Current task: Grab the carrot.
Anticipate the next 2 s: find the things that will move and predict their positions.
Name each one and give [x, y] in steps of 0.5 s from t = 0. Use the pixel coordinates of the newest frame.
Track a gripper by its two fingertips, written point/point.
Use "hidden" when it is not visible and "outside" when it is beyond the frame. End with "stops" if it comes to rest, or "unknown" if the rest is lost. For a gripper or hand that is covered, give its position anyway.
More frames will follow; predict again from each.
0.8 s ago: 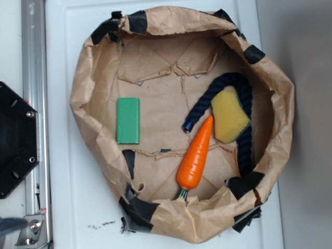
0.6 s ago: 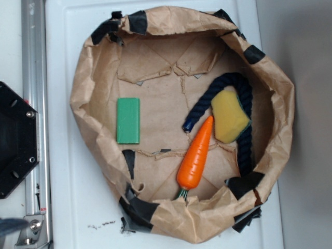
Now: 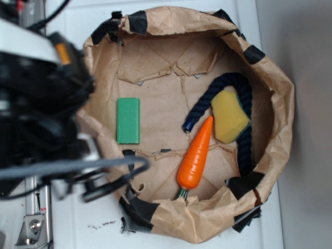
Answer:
orange toy carrot: [195, 157] [195, 157] [195, 157] [195, 157] [200, 163]
black robot gripper: [52, 83]/[52, 143] [156, 90]/[160, 144] [200, 112]/[231, 148] [185, 147]/[212, 162] [188, 158]/[214, 169]

